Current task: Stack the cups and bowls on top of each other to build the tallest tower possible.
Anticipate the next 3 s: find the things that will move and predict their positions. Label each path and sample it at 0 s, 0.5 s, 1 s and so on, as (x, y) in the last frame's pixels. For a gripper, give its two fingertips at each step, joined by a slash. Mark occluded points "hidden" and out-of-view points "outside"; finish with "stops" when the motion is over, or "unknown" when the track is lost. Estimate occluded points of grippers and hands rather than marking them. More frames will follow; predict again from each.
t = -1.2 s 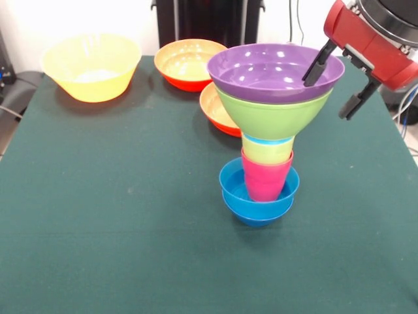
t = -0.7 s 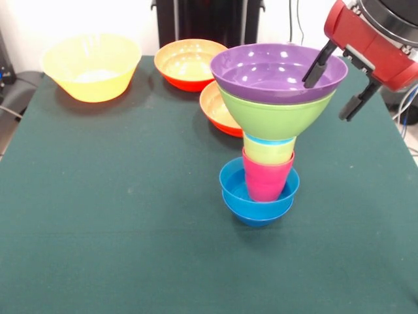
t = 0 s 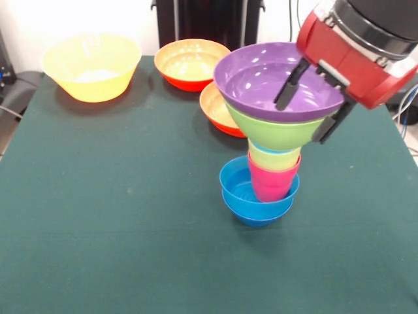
purple shallow bowl: (280, 82) (259, 81) (208, 121) (149, 254) (62, 307) hidden hidden
green bowl: (278, 109) (261, 108) (220, 136) (199, 220) (205, 220) stops
blue cup: (274, 154) (265, 153) (246, 156) (251, 164) stops
light green cup: (274, 162) (266, 162) (252, 161) (261, 162) stops
pink cup: (272, 175) (267, 175) (258, 168) (273, 160) stops
blue bowl: (259, 187) (259, 187) (262, 184) (275, 170) stops
blue bowl: (257, 198) (257, 198) (261, 195) (274, 182) stops
gripper: (314, 137)/(286, 112) (289, 138)/(262, 112) (288, 139)/(261, 114) (290, 145)/(264, 120) stops

